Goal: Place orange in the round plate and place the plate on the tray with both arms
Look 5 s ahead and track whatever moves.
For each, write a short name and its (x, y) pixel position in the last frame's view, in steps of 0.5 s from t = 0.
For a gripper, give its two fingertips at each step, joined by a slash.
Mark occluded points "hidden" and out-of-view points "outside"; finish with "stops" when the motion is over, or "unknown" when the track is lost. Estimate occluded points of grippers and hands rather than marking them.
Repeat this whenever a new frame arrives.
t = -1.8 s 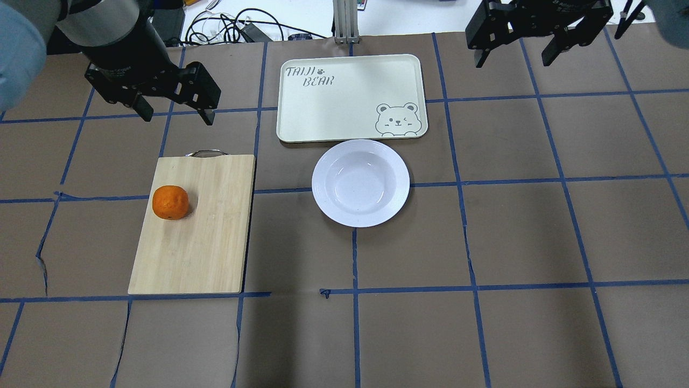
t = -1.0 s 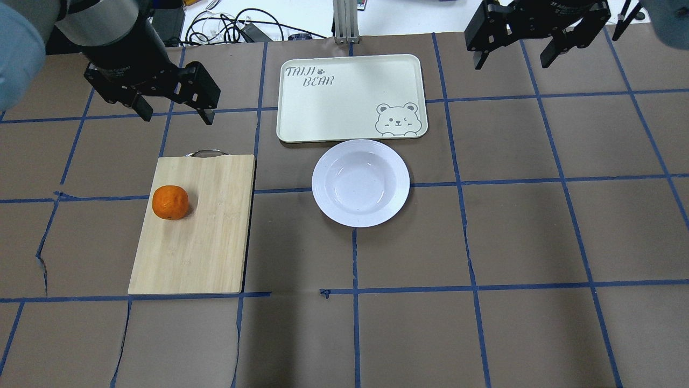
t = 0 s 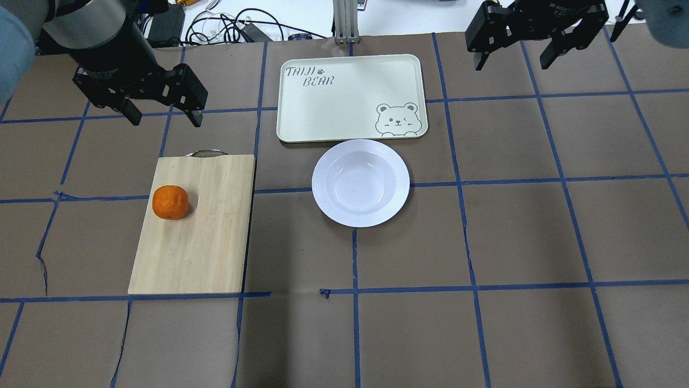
orange: (170, 202) (170, 202) (170, 202) (170, 202) (168, 203) (170, 196) (217, 184) (286, 169) (339, 168) (365, 178) (365, 179)
robot's left gripper: (142, 121)/(197, 122) (137, 141)/(186, 138) (137, 168)/(179, 167) (144, 192)/(182, 192) (155, 199)/(185, 200) (159, 191)/(187, 191) (202, 177)/(230, 171) (286, 168)/(314, 157) (341, 175)/(368, 163) (343, 178)/(377, 163) (313, 156)/(353, 142)
robot's right gripper: (479, 66)/(539, 65) (479, 69)/(538, 69) (475, 86)/(532, 86) (475, 91)/(532, 91) (470, 92)/(527, 92) (472, 92)/(528, 92) (475, 89)/(532, 89) (477, 89)/(534, 89) (477, 89)/(535, 89) (476, 87)/(533, 87) (471, 90)/(527, 92)

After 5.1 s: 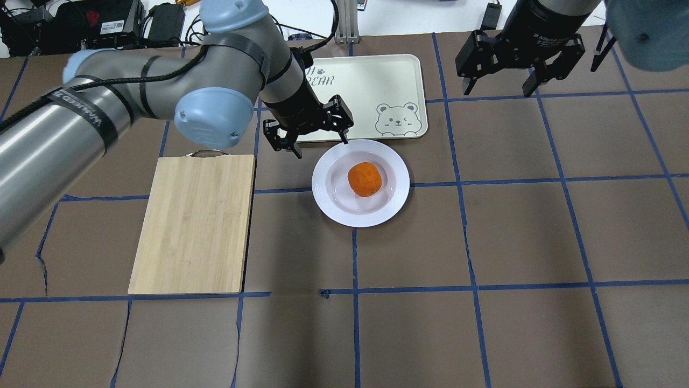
orange: (365, 179) (365, 179) (365, 179) (365, 179) (365, 179) (365, 179) (364, 179) (357, 177) (337, 183) (333, 162) (331, 113)
white round plate: (361, 183) (361, 183) (361, 183) (361, 183) (361, 183) (360, 183) (360, 183) (353, 181) (351, 178) (350, 157) (350, 112)
robot's left gripper: (309, 155)/(348, 141) (233, 149)/(284, 135) (181, 142)/(236, 134) (163, 130)/(219, 123) stops
robot's right gripper: (468, 91)/(524, 93) (442, 108)/(486, 119) (414, 153)/(446, 161) (394, 171)/(420, 177) (389, 183)/(413, 187) (384, 186)/(407, 193) (379, 184)/(400, 197) (381, 189)/(390, 195) (383, 187)/(385, 189) (381, 170)/(383, 172) (381, 116)/(383, 118)

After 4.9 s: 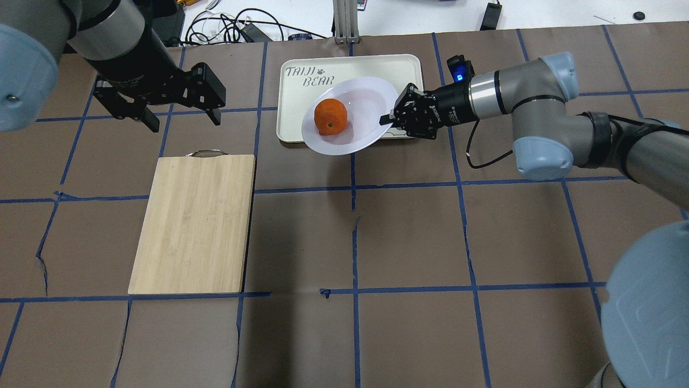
orange: (331, 116) (334, 99) (337, 83) (338, 85) (338, 95) (356, 98) (364, 97) (362, 97) (366, 98) stops
white round plate: (350, 115) (352, 97) (354, 80) (355, 82) (354, 88) (355, 92) stops
robot's right gripper: (381, 125)/(382, 127) (383, 96)/(384, 98) (383, 84)/(385, 87) (382, 86)/(384, 88) (382, 86)/(387, 94) (392, 56)/(405, 77) (427, 25)/(456, 52) (470, 43)/(514, 60) (488, 54)/(540, 68) (489, 54)/(542, 67) (493, 56)/(548, 68)

